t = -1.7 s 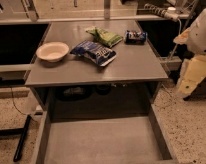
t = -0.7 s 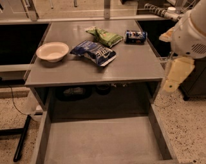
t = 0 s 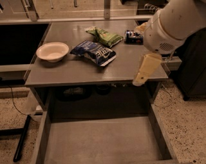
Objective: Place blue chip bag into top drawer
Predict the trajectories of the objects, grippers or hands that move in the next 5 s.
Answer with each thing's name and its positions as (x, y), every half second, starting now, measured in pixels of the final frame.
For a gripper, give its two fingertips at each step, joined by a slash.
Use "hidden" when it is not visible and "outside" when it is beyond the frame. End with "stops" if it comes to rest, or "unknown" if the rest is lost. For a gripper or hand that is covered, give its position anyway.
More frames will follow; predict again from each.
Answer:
robot gripper with yellow fingers: (137, 84)/(135, 29) (127, 72)/(127, 25) (125, 68)/(126, 22) (121, 67)/(125, 21) (109, 60)/(120, 18) (102, 56)/(115, 23) (96, 58)/(108, 29) (92, 62)/(102, 35) (91, 64)/(100, 38) (92, 64)/(100, 40) (92, 60)/(97, 46)

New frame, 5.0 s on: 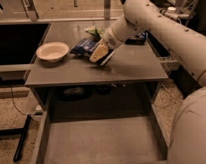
blue chip bag: (93, 52) (91, 51) (93, 51) (96, 52) (99, 53) (109, 57) (119, 68) (124, 83) (122, 99) (121, 108) (114, 116)
robot gripper with yellow fingers: (92, 60)/(97, 46) (94, 57)/(96, 50) (97, 56)/(99, 51) (101, 56)/(103, 51) (106, 56)/(107, 51) (117, 61)/(120, 52) (128, 74)/(131, 62) (135, 90)/(138, 77) (133, 106)/(135, 93) (131, 115)/(132, 102) (124, 122)/(125, 109)

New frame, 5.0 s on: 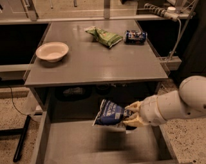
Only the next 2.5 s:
blue chip bag: (114, 116) (109, 125) (107, 127) (106, 127) (106, 127) (106, 129)
robot gripper with yellow fingers: (124, 122)/(125, 109) (118, 130)/(120, 119) (115, 133)/(117, 121) (114, 133)/(115, 121) (114, 133)/(115, 121) (111, 138)/(113, 121)

